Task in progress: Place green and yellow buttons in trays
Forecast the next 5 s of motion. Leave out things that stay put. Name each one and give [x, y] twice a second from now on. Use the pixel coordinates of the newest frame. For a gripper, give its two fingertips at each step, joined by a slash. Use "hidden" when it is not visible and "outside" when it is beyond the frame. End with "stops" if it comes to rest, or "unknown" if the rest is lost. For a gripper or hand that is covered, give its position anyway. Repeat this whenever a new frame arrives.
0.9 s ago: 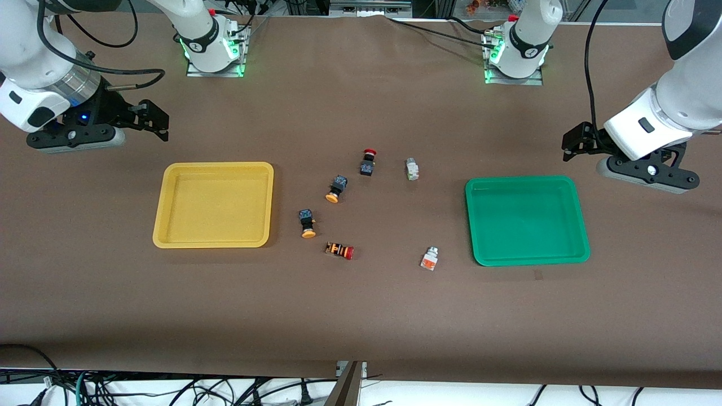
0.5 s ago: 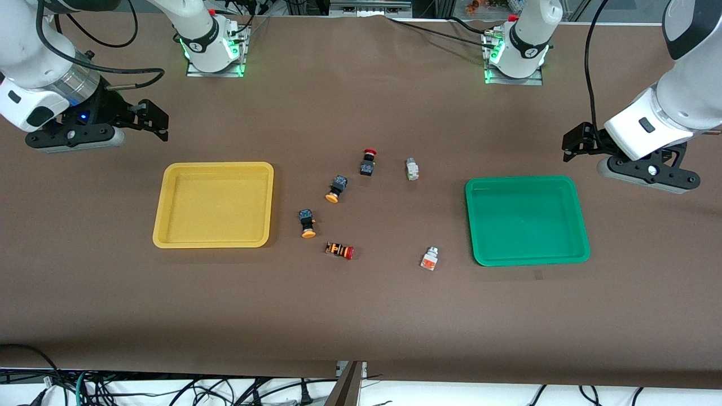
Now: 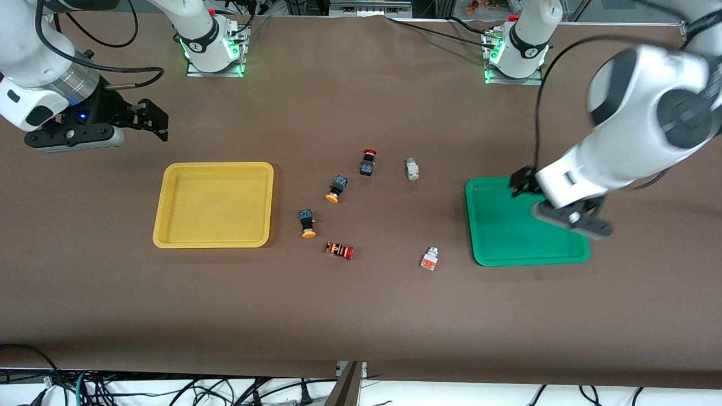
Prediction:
black button with yellow cap: [307, 223] [307, 223] [307, 223] [307, 223] [307, 223] [307, 223] hidden hidden [204, 212] stops
white button with orange base: [430, 258] hidden hidden hidden hidden [525, 227] [516, 226] [507, 224] stops
robot's left gripper: [515, 192]/[555, 206] [447, 244]/[478, 258] [418, 247]/[445, 263] [420, 253]/[432, 260] [479, 231]/[491, 239] [518, 216]/[527, 224] [499, 210]/[518, 228] [452, 177]/[482, 191] [402, 174]/[431, 177] [396, 172]/[420, 174] [408, 170]/[417, 171]
robot's right gripper: [120, 144]/[165, 139] [131, 146]/[175, 140] [205, 179]/[242, 174] [274, 215]/[304, 214] [299, 223]/[326, 222] [299, 227]/[311, 226] [221, 220]/[234, 218] [209, 213]/[235, 210] [291, 197]/[316, 203] [320, 190]/[342, 199] [328, 192]/[337, 196]

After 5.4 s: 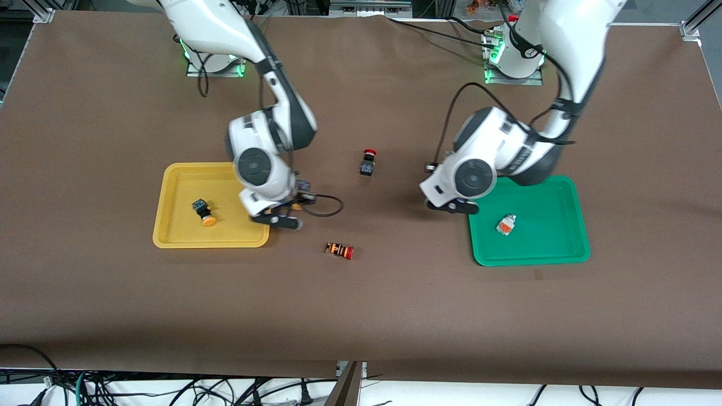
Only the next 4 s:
black button with yellow cap: [300, 195] [250, 202] [241, 205] stops
white-grey button: hidden [536, 187] [557, 204] [532, 214] stops
robot's left gripper: [441, 167]/[452, 169] [538, 194]/[549, 200] [550, 212]/[558, 218] [534, 211]/[547, 222] [538, 203]/[574, 218] [553, 170]/[603, 173] [558, 163]/[606, 160] [555, 161]/[602, 158] [553, 159]/[601, 159]
robot's right gripper: [294, 200]/[304, 202] [232, 208]/[243, 209] [229, 210]/[253, 211] [220, 206]/[254, 204] [163, 160]/[202, 157] [119, 142]/[160, 137] [113, 144]/[153, 138] stops

